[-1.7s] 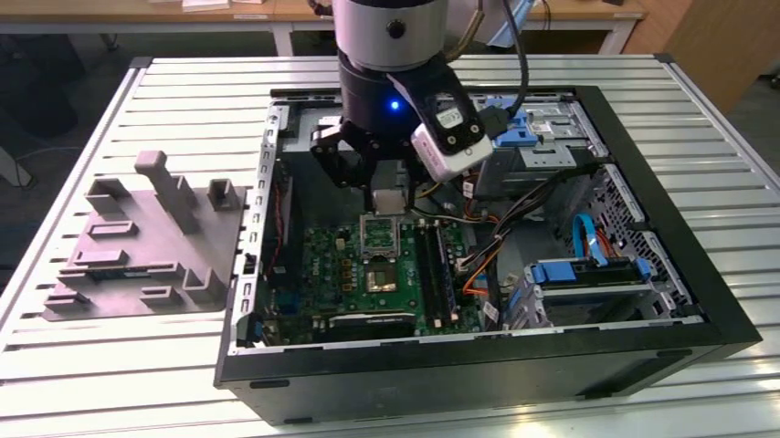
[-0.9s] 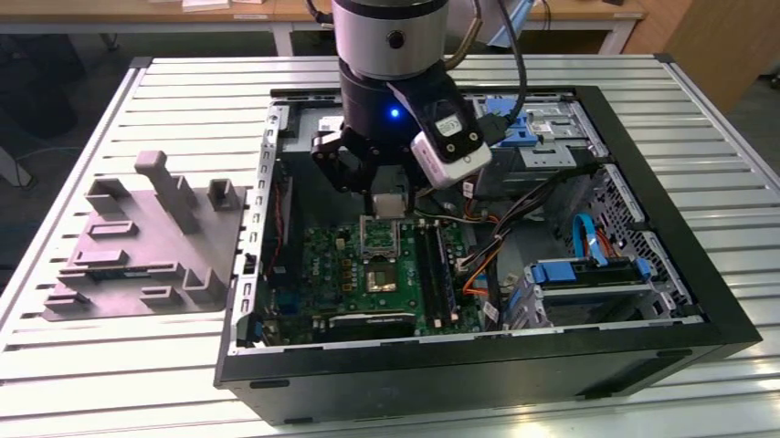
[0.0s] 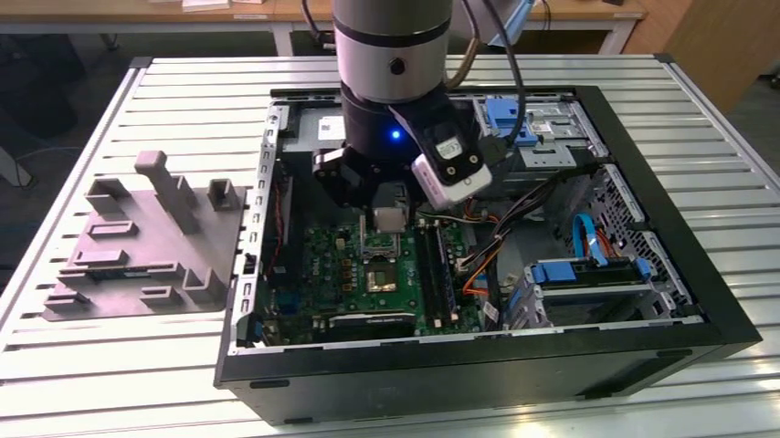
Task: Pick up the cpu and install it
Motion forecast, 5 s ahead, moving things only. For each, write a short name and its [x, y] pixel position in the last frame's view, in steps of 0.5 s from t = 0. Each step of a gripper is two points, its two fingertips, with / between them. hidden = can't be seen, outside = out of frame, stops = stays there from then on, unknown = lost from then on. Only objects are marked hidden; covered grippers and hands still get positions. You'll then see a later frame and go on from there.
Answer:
silver CPU chip: [389, 220] [390, 225] [390, 229] [390, 233] [390, 238] [390, 242] [390, 245] [390, 250] [390, 254] [388, 259] [386, 263]
gripper: [411, 224]/[376, 227] [411, 228]/[377, 231] [410, 233]/[377, 236] [410, 238]/[378, 240] [410, 242]/[378, 245] [410, 246]/[378, 249] [410, 248]/[378, 250] [410, 253]/[378, 256] [410, 258]/[379, 261] [409, 263]/[378, 265] [405, 267]/[375, 270]

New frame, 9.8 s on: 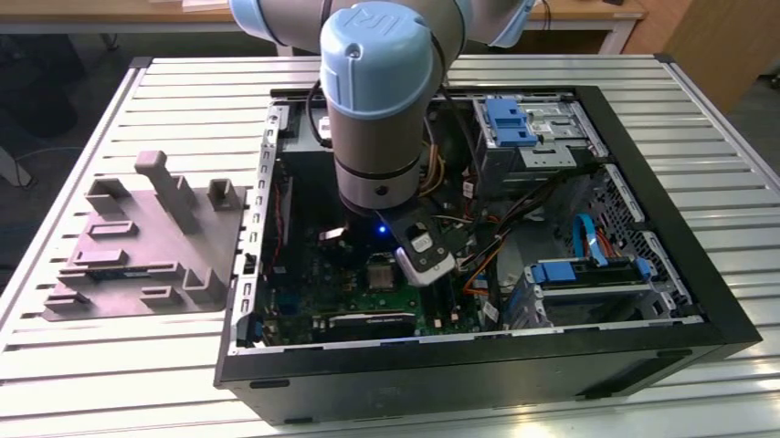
gripper: [402, 278]/[368, 281] [402, 278]/[369, 281] [402, 277]/[369, 280] [400, 277]/[372, 280] [398, 277]/[374, 280] [399, 276]/[373, 279] [403, 273]/[369, 277] [402, 269]/[370, 272] [394, 270]/[378, 271] [387, 270]/[386, 270] [386, 270]/[386, 270]

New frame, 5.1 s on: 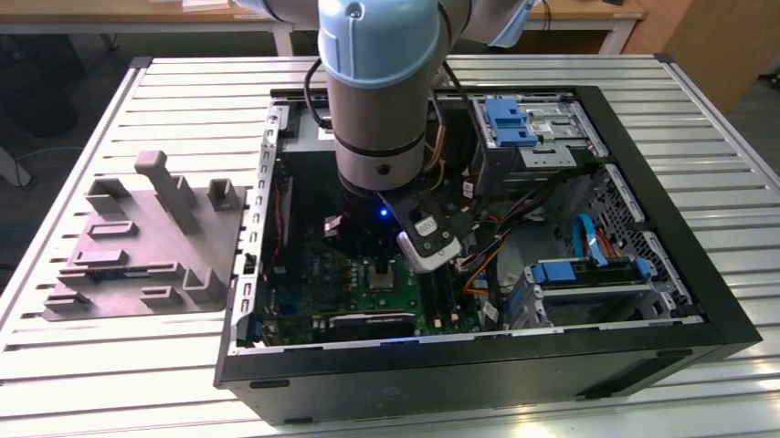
gripper: [386, 270]/[386, 270] [386, 269]/[386, 269] [386, 269]/[386, 269] [386, 269]/[386, 269] [386, 268]/[386, 268] [386, 268]/[386, 268] [386, 267]/[386, 268] [386, 265]/[386, 265] [386, 258]/[386, 258] [387, 250]/[386, 250] [387, 250]/[386, 250]

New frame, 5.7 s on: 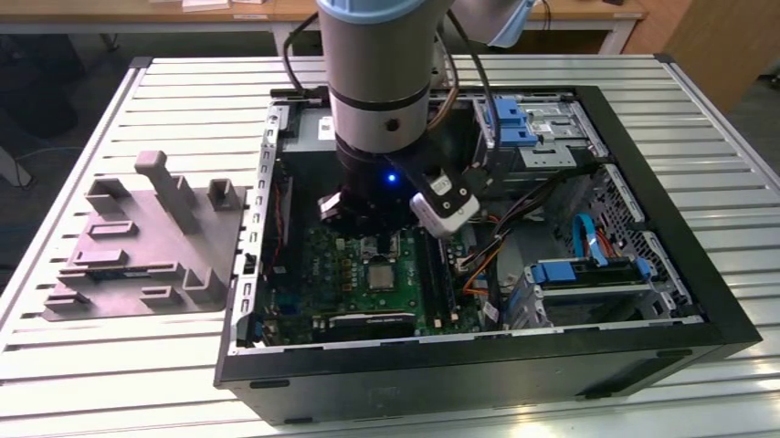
gripper: [387, 250]/[386, 250] [382, 250]/[382, 250] [383, 250]/[382, 250] [383, 251]/[382, 251] [383, 252]/[382, 252] [383, 253]/[382, 253] [383, 254]/[382, 254] [383, 255]/[382, 255] [391, 251]/[391, 252] [400, 243]/[400, 243] [403, 239]/[402, 240]

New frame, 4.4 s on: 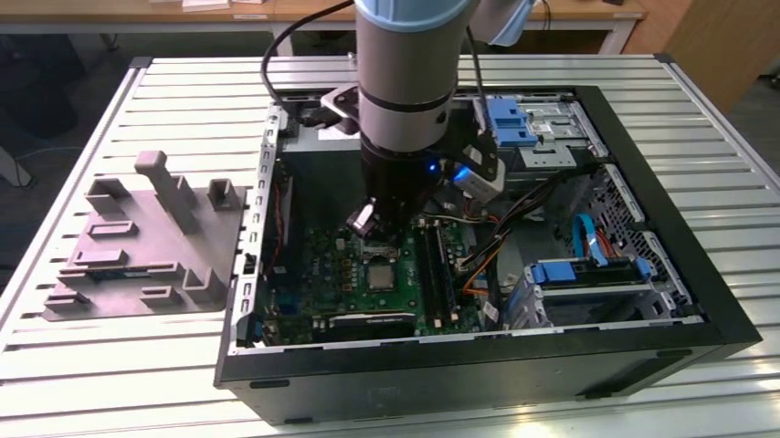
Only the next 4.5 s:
gripper: [399, 245]/[398, 245] [403, 240]/[402, 240] [403, 239]/[402, 239] [404, 228]/[403, 228] [408, 221]/[408, 221] [410, 220]/[410, 220] stops

